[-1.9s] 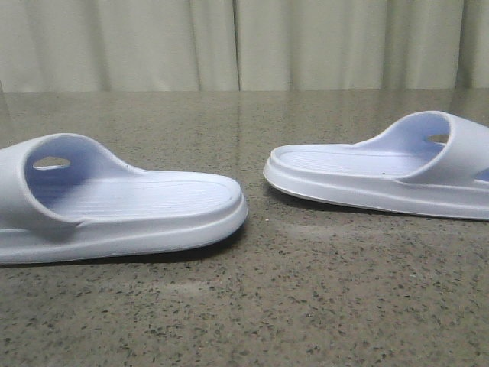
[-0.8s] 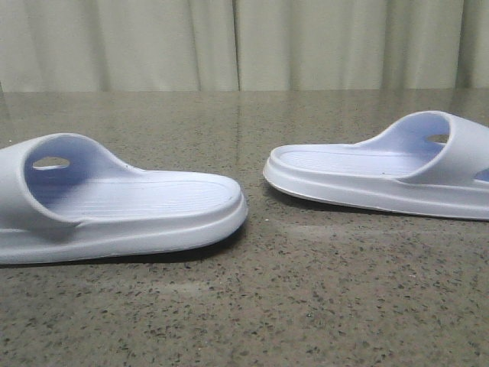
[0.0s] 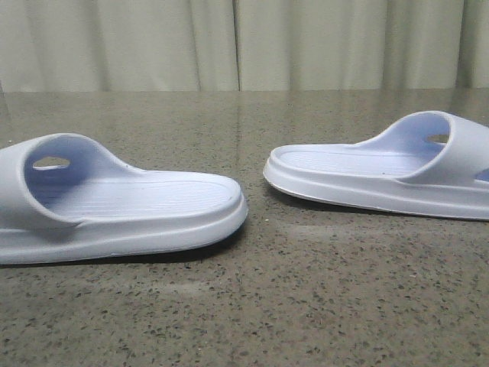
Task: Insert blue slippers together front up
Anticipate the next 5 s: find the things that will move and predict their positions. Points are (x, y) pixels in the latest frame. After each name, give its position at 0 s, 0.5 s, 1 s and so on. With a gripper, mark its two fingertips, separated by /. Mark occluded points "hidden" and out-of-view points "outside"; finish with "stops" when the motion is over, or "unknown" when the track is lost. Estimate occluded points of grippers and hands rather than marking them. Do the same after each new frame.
light blue slipper: (111, 202) (111, 202) (111, 202) (111, 202) (114, 199) (110, 163) (108, 126) (111, 102) (114, 88) stops

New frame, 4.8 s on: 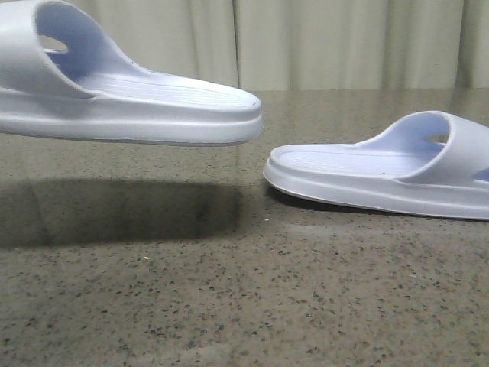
light blue slipper: (115, 90) (115, 90) (115, 91) (115, 91) (115, 91) (116, 92) (116, 93) (116, 94) (121, 89) (134, 73) (123, 81)
light blue slipper: (388, 168) (388, 168) (388, 168) (388, 168) (388, 168) (388, 166) (389, 154) (387, 76) (357, 21) (288, 24) (251, 30)

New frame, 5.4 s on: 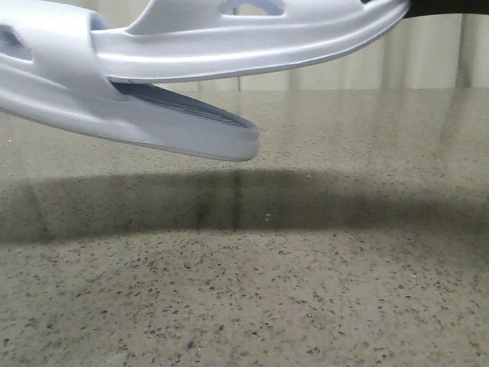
light blue slipper: (109, 93) (105, 94) (107, 100) (108, 103) (146, 75) (196, 37) (164, 73) (162, 141) (166, 148) (167, 158) (167, 170)
light blue slipper: (225, 37) (214, 39) (222, 46) (240, 62) hidden hidden (316, 28) (300, 101) (300, 104) (299, 114) (295, 127)
left gripper: outside outside outside outside outside outside outside (40, 95)/(23, 128) (48, 115)/(31, 148) (47, 117)/(23, 155) (40, 122)/(9, 166)
right gripper: (364, 1)/(397, 15) outside outside (350, 32)/(397, 64) outside outside outside outside outside outside outside

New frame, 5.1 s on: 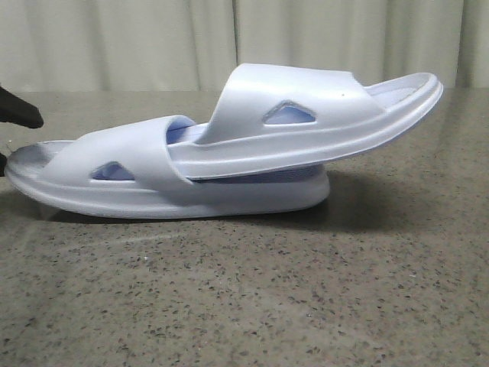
left gripper: (40, 122)/(8, 167) (9, 47)/(0, 80) outside outside outside outside outside outside outside outside outside

